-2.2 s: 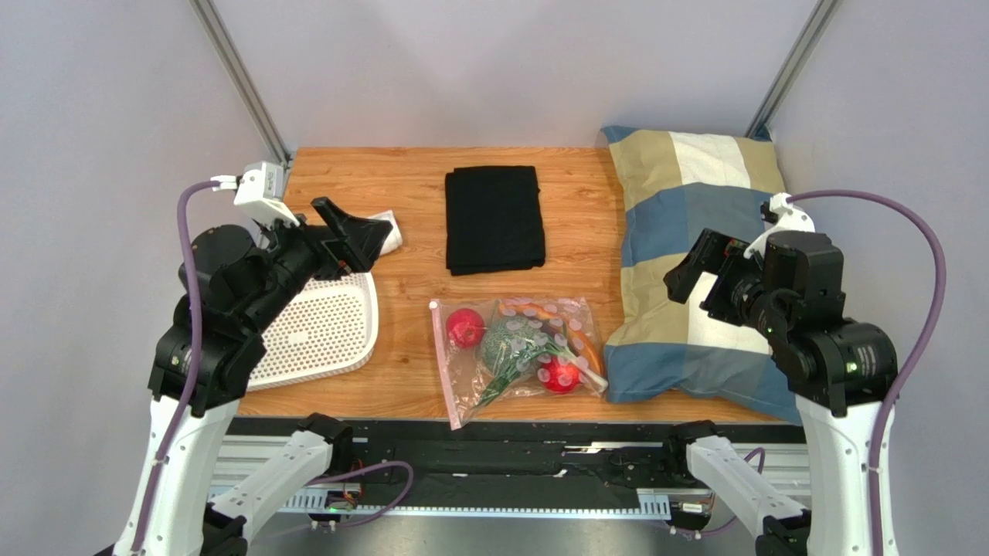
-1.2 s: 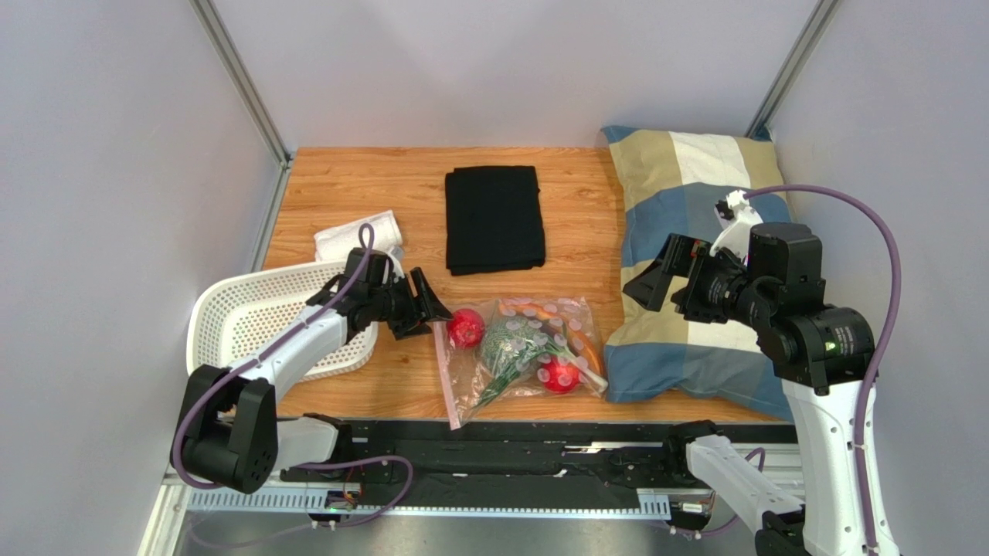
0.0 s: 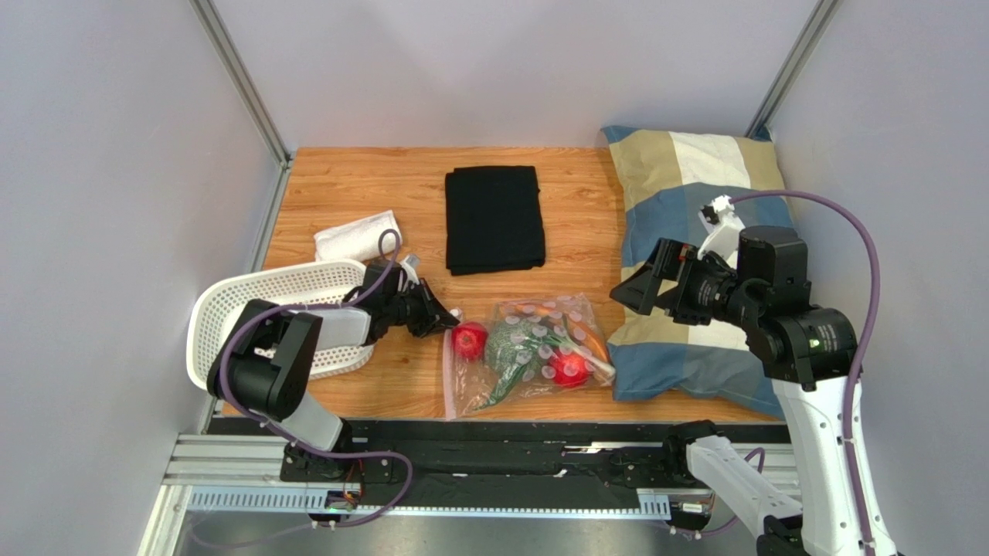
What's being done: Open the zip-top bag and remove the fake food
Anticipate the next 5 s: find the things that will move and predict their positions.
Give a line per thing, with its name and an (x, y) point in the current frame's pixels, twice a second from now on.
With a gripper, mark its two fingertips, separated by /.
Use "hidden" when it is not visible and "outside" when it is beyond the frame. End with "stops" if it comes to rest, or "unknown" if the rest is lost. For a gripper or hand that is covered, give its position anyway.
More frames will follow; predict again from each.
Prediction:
clear zip-top bag: (524, 351) (521, 329) (518, 321) (515, 319) (512, 317) (510, 315) (510, 315) (509, 314) (505, 312) (501, 313) (494, 322)
red fake tomato: (468, 340) (476, 295) (486, 282) (488, 280) (487, 279) (486, 278) (487, 280) (485, 280) (479, 276) (470, 280) (452, 292)
green netted fake melon: (516, 349) (521, 328) (523, 322) (520, 323) (517, 323) (516, 321) (517, 321) (516, 320) (510, 317) (504, 318) (496, 318)
fake green onion: (536, 365) (533, 352) (527, 347) (520, 350) (516, 351) (515, 349) (515, 349) (516, 348) (511, 344) (508, 341) (507, 336)
red fake tomato: (569, 368) (558, 363) (552, 363) (544, 364) (539, 365) (538, 363) (538, 365) (538, 364) (533, 361) stops
orange fake carrot: (587, 338) (575, 321) (571, 312) (569, 308) (568, 307) (564, 306) (564, 306) (561, 307) (557, 304) (552, 312) (549, 335)
dark red and orange fake food piece: (536, 314) (533, 294) (536, 285) (537, 284) (538, 284) (536, 283) (536, 283) (533, 283) (529, 280) (527, 280) hidden
robot's left gripper: (460, 323)/(460, 323) (463, 271)/(463, 271) (480, 247)/(480, 247) (485, 246)/(485, 246) (486, 240)/(487, 240) (474, 226)/(488, 231) (489, 229)/(489, 229) (489, 230)/(489, 230) (474, 240)/(474, 240) (454, 292)/(454, 292) (463, 333)/(463, 333)
robot's right gripper: (612, 291)/(652, 299) (537, 263)/(562, 248) (498, 248)/(505, 220) (488, 252)/(486, 225) (485, 248)/(485, 248) (486, 249)/(486, 249) (486, 250)/(486, 250) (486, 255)/(484, 246) (479, 242)/(479, 242) (479, 231)/(479, 231) (484, 208)/(504, 203)

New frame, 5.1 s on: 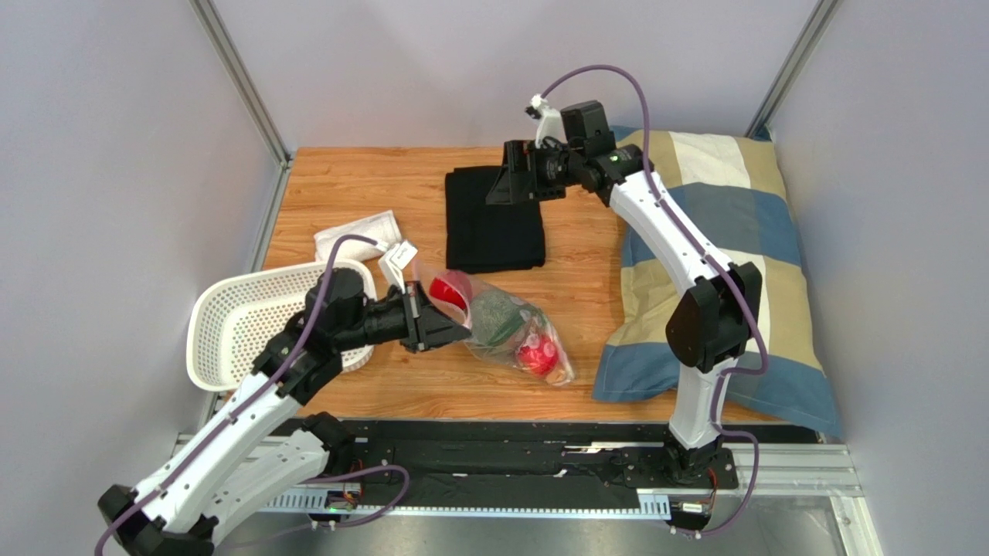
clear zip-top bag: (493, 323) (505, 328) (504, 331) (492, 345) (475, 371) (472, 385) (474, 382) (478, 372) (484, 358) stops
red fake tomato: (450, 293) (449, 317) (453, 315) (443, 328) (430, 377) (431, 418) (433, 413) (435, 392) (444, 365) (446, 365) (452, 372)
green netted fake melon: (494, 318) (500, 328) (500, 331) (489, 342) (474, 367) (471, 381) (471, 376) (479, 370) (498, 366) (499, 367) (504, 371)
fake green onion: (507, 335) (511, 338) (512, 341) (504, 349) (494, 378) (491, 399) (491, 394) (495, 384) (509, 375) stops
red fake tomato: (536, 354) (544, 344) (542, 350) (537, 358) (530, 379) (527, 394) (526, 391) (530, 386) (540, 378) stops
orange fake carrot: (549, 338) (565, 344) (562, 348) (557, 352) (549, 360) (546, 363) (547, 361) (547, 361) hidden hidden hidden
dark red and orange fake food piece: hidden hidden hidden hidden hidden (491, 339) (491, 337) (491, 337) hidden (468, 326) (473, 330)
robot's left gripper: (470, 330)/(470, 330) (480, 322)/(480, 322) (475, 326)/(475, 326) (453, 330)/(459, 329) (418, 336)/(424, 332) (368, 400)/(397, 375) (397, 385)/(412, 371) (430, 331)/(430, 331) (463, 288)/(463, 288) (474, 286)/(474, 286) (450, 300)/(450, 300)
robot's right gripper: (491, 200)/(523, 196) (482, 254)/(516, 251) (458, 293)/(481, 283) (474, 286)/(474, 286) (478, 278)/(479, 277) (481, 297)/(481, 297) (475, 302)/(483, 299) (479, 347)/(516, 322) (441, 336)/(478, 311) (456, 314)/(476, 303) (476, 313)/(476, 313)

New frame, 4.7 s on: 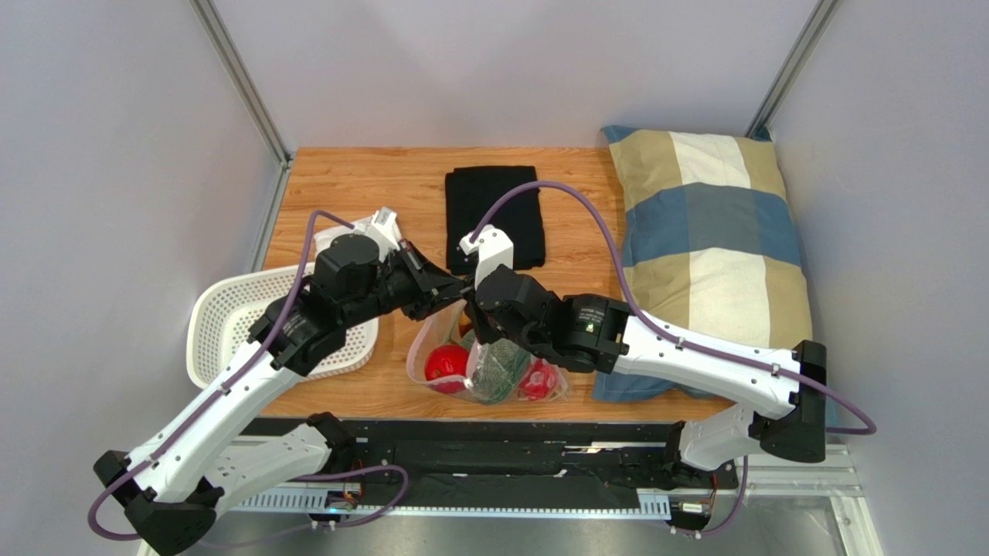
clear zip-top bag: (485, 355) (494, 362) (498, 363) (505, 365) (510, 361) (517, 355) (530, 342) (536, 337) (535, 338) stops
red fake tomato: (447, 368) (456, 374) (459, 381) (467, 389) (473, 384) (437, 320) (365, 320) (341, 331) (333, 336) hidden hidden
green netted fake melon: (499, 368) (507, 373) (510, 375) (516, 378) (521, 374) (524, 367) (538, 356) (544, 351) (543, 352) (538, 352) (531, 353)
fake green onion: (513, 374) (517, 379) (520, 380) (527, 382) (530, 380) (535, 373) (548, 364) (553, 360) (552, 361) (549, 361) (543, 363)
red fake tomato: (536, 378) (548, 382) (550, 383) (560, 381) (567, 375) (575, 372) (582, 371) (586, 371) (586, 371) (583, 371) (576, 369)
dark red and orange fake food piece: (468, 326) (476, 332) hidden hidden hidden (498, 338) (515, 323) (522, 317) (521, 318) (517, 321) hidden
robot's left gripper: (472, 285)/(472, 285) (459, 326)/(461, 326) (456, 353)/(481, 359) (455, 380)/(486, 392) (462, 375)/(488, 383) (421, 317)/(449, 323) (323, 324)/(354, 301) (332, 345)/(358, 322) (330, 348)/(364, 318) (464, 309)/(472, 309) (516, 328)/(529, 331)
robot's right gripper: (469, 308)/(469, 307) (476, 315)/(476, 315) (477, 314)/(477, 314) (475, 321)/(476, 321) (482, 321)/(483, 321) (501, 314)/(501, 314) (523, 299)/(523, 298) (528, 291)/(528, 291) (524, 295)/(524, 295) (520, 297)/(520, 297) (516, 293)/(516, 293)

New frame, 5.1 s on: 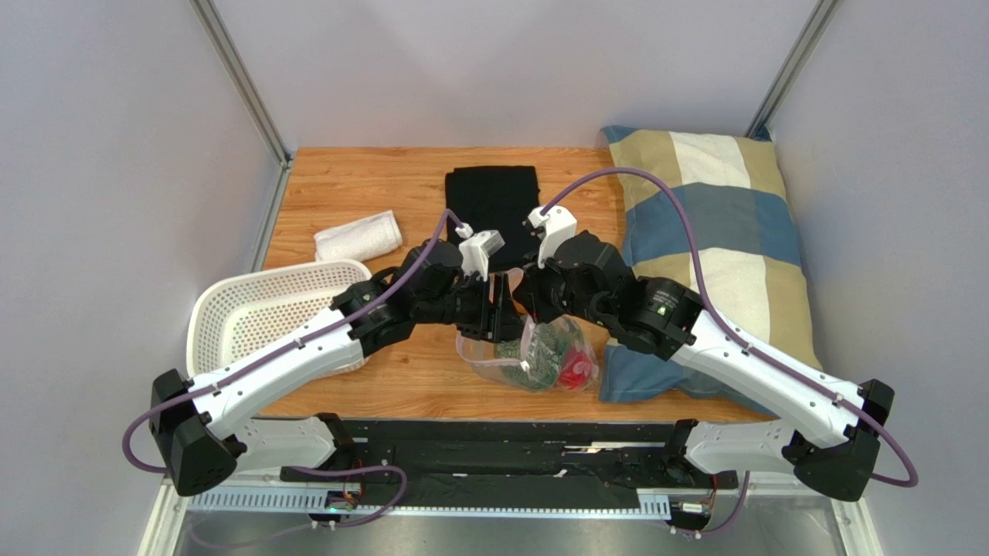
clear zip-top bag: (529, 341) (536, 339) (542, 342) (535, 344) (544, 325) (551, 313) (542, 280) (532, 296) (537, 311) (538, 332) (540, 340)
green netted fake melon: (530, 354) (533, 353) (533, 355) (535, 358) (547, 339) (553, 327) (547, 297) (535, 311) (537, 318) (532, 337) (524, 348)
fake green onion: (542, 363) (543, 362) (545, 364) (547, 365) (556, 352) (561, 339) (556, 314) (546, 325) (548, 332) (545, 348) (541, 355)
red fake tomato: (575, 369) (575, 370) (577, 374) (581, 374) (579, 374) (573, 368) (569, 337) (560, 352) (568, 354) (576, 360) (575, 363)
dark red and orange fake food piece: hidden hidden hidden (521, 331) (533, 304) (538, 288) (536, 255) (522, 278) (523, 283) hidden hidden
robot's left gripper: (513, 329)/(530, 333) (501, 336)/(534, 349) (477, 326)/(508, 337) (453, 336)/(490, 336) (500, 292)/(500, 292) (524, 272)/(524, 272) (506, 244)/(507, 244) (528, 247)/(528, 247) (516, 277)/(519, 277) (489, 332)/(495, 334) (478, 341)/(488, 343)
robot's right gripper: (516, 293)/(516, 293) (516, 296)/(516, 296) (520, 300)/(520, 300) (520, 302)/(520, 301) (537, 292)/(538, 291) (549, 286)/(577, 278) (569, 266)/(570, 266) (557, 276)/(558, 276) (549, 278)/(549, 278) (518, 299)/(518, 299) (505, 314)/(505, 314)

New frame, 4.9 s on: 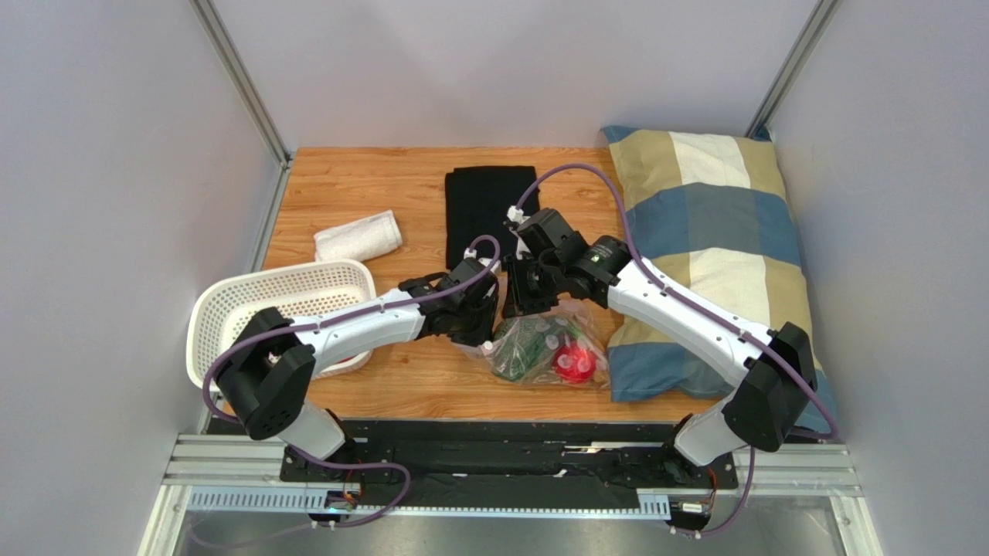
green netted fake melon: (524, 347) (522, 351) (523, 352) (526, 350) (529, 345) (530, 348) (533, 350) (534, 351) (513, 316) (397, 271) (328, 322)
robot's left gripper: (479, 340)/(489, 342) (476, 351)/(485, 353) (482, 350)/(482, 350) (500, 319)/(500, 319) (483, 282)/(483, 282) (509, 305)/(521, 307) (513, 321)/(524, 328) (530, 330)/(530, 330) (497, 299)/(497, 299) (387, 235)/(387, 235) (302, 299)/(302, 299)
robot's right gripper: (506, 313)/(506, 313) (502, 326)/(503, 326) (509, 332)/(510, 331) (520, 319)/(520, 319) (534, 313)/(534, 313) (532, 315)/(532, 315) (530, 316)/(530, 316) (531, 316)/(532, 316) (552, 306)/(553, 306) stops

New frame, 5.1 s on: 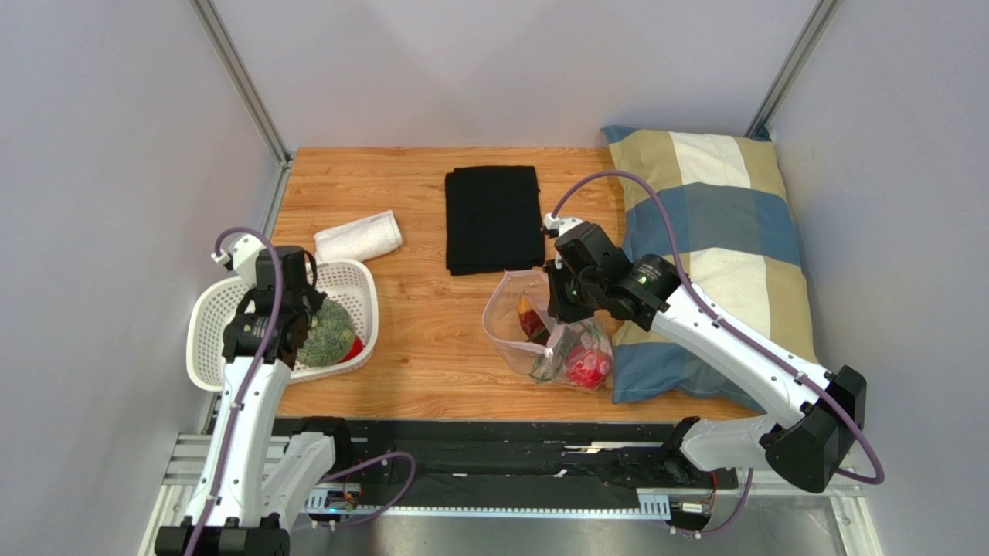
green netted fake melon: (320, 332) (316, 337) (248, 317) (252, 323) (243, 330) (243, 330) (246, 330) (246, 330) hidden hidden hidden
fake green onion: (555, 355) (553, 358) (553, 358) (553, 358) (553, 360) (553, 363) (547, 359) (532, 316) (471, 177) (313, 232) (301, 334)
robot's left gripper: (300, 299)/(305, 295) (289, 313)/(312, 289) (377, 272)/(389, 264) (531, 307)/(539, 308) (540, 346)/(548, 350) (546, 361)/(560, 368) (539, 345)/(539, 345) (516, 309)/(516, 309) (467, 248)/(467, 248) (321, 252)/(321, 252) (300, 325)/(300, 325)
robot's right gripper: (552, 311)/(552, 311) (550, 312)/(550, 312) (547, 312)/(548, 312) (543, 309)/(543, 308) (544, 307)/(544, 307) (554, 313)/(554, 313) (553, 309)/(553, 309) (567, 300)/(568, 300) (572, 307)/(572, 307) (569, 307)/(569, 307) (563, 312)/(563, 312)

